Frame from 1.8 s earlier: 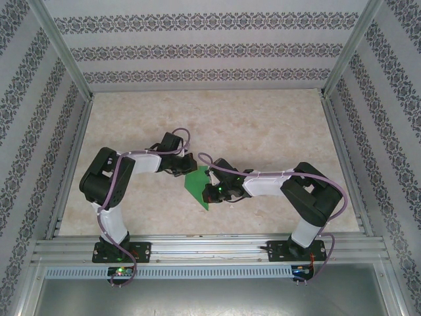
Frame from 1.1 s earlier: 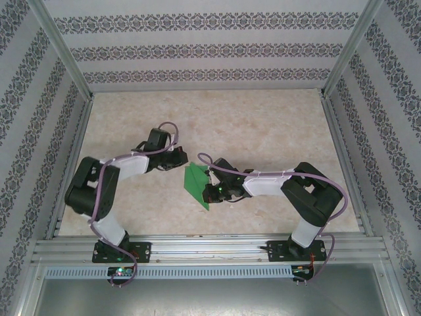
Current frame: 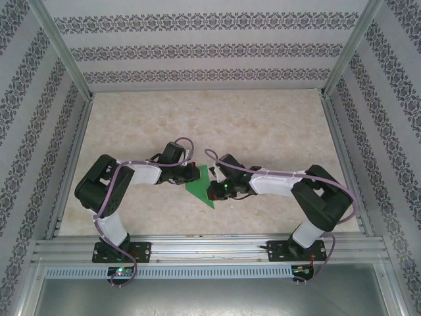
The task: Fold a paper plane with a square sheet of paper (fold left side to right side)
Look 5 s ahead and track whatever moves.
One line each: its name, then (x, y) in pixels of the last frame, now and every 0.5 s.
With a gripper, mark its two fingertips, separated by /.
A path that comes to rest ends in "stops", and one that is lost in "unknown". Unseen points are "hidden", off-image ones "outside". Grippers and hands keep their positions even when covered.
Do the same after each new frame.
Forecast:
robot's left gripper: (200, 177)/(200, 177) (200, 177)/(200, 176) (200, 177)/(200, 176) (200, 177)/(200, 177) (200, 177)/(200, 177) (201, 177)/(201, 177) (202, 178)/(202, 178) (202, 179)/(203, 179) (203, 178)/(203, 178) (201, 168)/(204, 167) (178, 170)/(185, 168)
robot's right gripper: (209, 197)/(209, 197) (204, 191)/(204, 191) (200, 188)/(200, 188) (201, 191)/(201, 191) (204, 194)/(204, 194) (207, 199)/(208, 199) (211, 204)/(211, 204) (215, 208)/(215, 208) (220, 214)/(220, 214) (225, 197)/(233, 197) (211, 185)/(218, 184)

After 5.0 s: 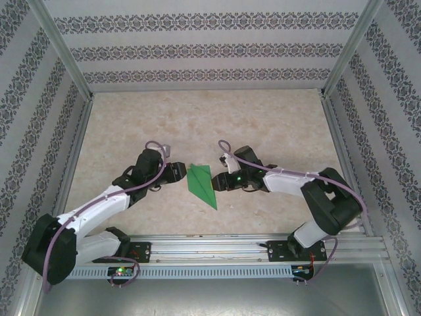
green paper: (202, 184) (202, 184) (201, 179) (204, 162) (202, 163) (200, 167) (199, 166) (199, 161) (199, 161) (199, 163) (200, 165)
robot's left gripper: (178, 170)/(186, 168) (169, 175)/(179, 172) (164, 170)/(177, 166) (182, 162)/(189, 161) (190, 156)/(195, 155) stops
robot's right gripper: (211, 185)/(218, 184) (207, 185)/(211, 185) (208, 176)/(208, 176) (212, 163)/(212, 163) (209, 166)/(209, 166) (207, 169)/(207, 169) (206, 170)/(206, 170) (209, 168)/(211, 165) (211, 180)/(217, 175) (203, 176)/(207, 172) (204, 174)/(205, 173)

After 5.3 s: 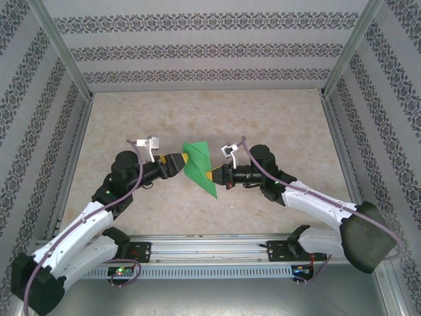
green paper: (201, 167) (215, 160) (221, 162) (220, 168) (219, 175) (219, 176) (219, 176) (219, 176) (218, 177) (214, 182) (210, 187)
robot's left gripper: (178, 157)/(187, 156) (148, 169)/(165, 166) (124, 184)/(145, 178) (119, 188)/(141, 180) (131, 187)/(152, 180) (161, 187)/(176, 180) (178, 186)/(192, 179) (197, 178)/(209, 173) (211, 171)/(211, 171) (204, 174)/(204, 174) (202, 181)/(202, 181)
robot's right gripper: (206, 174)/(206, 174) (219, 162)/(219, 162) (230, 163)/(231, 163) (224, 178)/(226, 177) (214, 182)/(228, 175) (232, 171)/(250, 171) (245, 170)/(263, 176) (247, 171)/(263, 178) (248, 172)/(263, 179) (242, 166)/(255, 172) (223, 178)/(232, 178)

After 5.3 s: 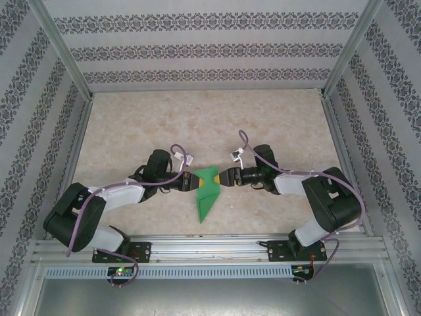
robot's left gripper: (203, 183)/(203, 183) (203, 185)/(203, 185) (203, 185)/(203, 185) (186, 174)/(195, 176) (182, 187)/(191, 191) (199, 196)/(209, 204) (211, 191)/(221, 202) (206, 190)/(215, 200) (206, 191)/(211, 197) (207, 195)/(209, 196) (211, 197)/(211, 198)
robot's right gripper: (215, 179)/(221, 179) (211, 181)/(215, 181) (214, 181)/(216, 181) (217, 178)/(217, 179) (220, 173)/(220, 174) (221, 172)/(221, 172) (221, 172)/(221, 172) (220, 174)/(220, 174) (220, 174)/(220, 175) (220, 175)/(220, 176) (238, 162)/(243, 166)

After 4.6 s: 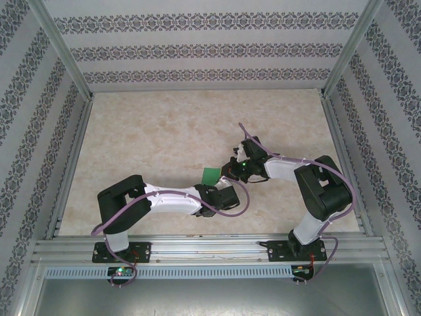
robot's left gripper: (208, 195)/(209, 196) (210, 198)/(211, 198) (208, 194)/(209, 194) (213, 191)/(213, 191) (216, 191)/(216, 191) (215, 192)/(215, 192) (213, 191)/(213, 191) (214, 188)/(214, 188) (214, 188)/(214, 188) (213, 188)/(214, 188) (208, 188)/(213, 186)
robot's right gripper: (220, 175)/(221, 176) (245, 161)/(250, 165) (252, 174)/(258, 178) (244, 176)/(249, 179) (233, 178)/(238, 181) (225, 176)/(231, 179) (219, 173)/(224, 176) (215, 174)/(220, 177) (212, 173)/(218, 176) stops

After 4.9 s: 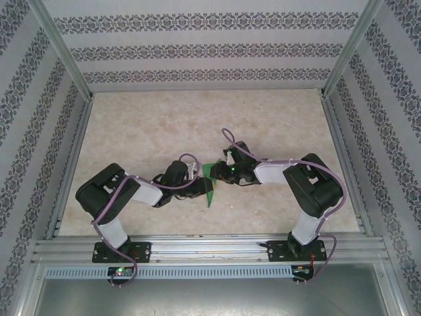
robot's left gripper: (210, 189)/(214, 187) (201, 184)/(208, 181) (206, 183)/(209, 182) stops

